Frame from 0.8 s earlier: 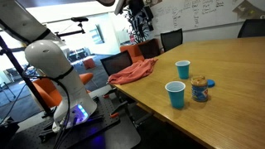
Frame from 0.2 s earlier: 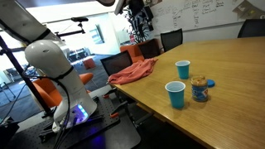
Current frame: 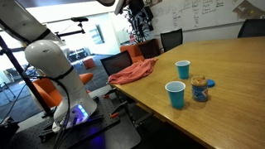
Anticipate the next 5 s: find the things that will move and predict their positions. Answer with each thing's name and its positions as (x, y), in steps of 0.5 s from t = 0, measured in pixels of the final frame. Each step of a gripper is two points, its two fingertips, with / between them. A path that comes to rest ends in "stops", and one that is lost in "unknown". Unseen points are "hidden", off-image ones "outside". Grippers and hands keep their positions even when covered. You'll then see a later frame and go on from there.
teal plastic cup: (183, 70) (183, 70) (183, 70) (183, 70) (183, 70) (183, 70) (183, 70) (183, 70) (182, 69) (181, 69) (172, 69)
gripper: (152, 31)/(144, 37) (156, 36)/(146, 40) (164, 45)/(153, 46) (171, 52)/(160, 52) (172, 54)/(161, 53) (176, 59)/(165, 58) (179, 62)/(168, 61) (180, 63)/(169, 63) (177, 66)/(173, 66) (177, 64)/(177, 64) (170, 64)/(169, 64)

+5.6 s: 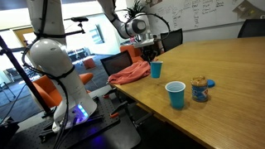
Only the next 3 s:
teal plastic cup: (156, 69) (151, 68) (147, 70) (146, 73) (144, 74) stops
gripper: (152, 65)/(151, 65) (146, 65)/(145, 65) (142, 67)/(142, 67) (142, 69)/(141, 69) (144, 67)/(137, 69) (143, 58)/(133, 60) (143, 48)/(132, 50)

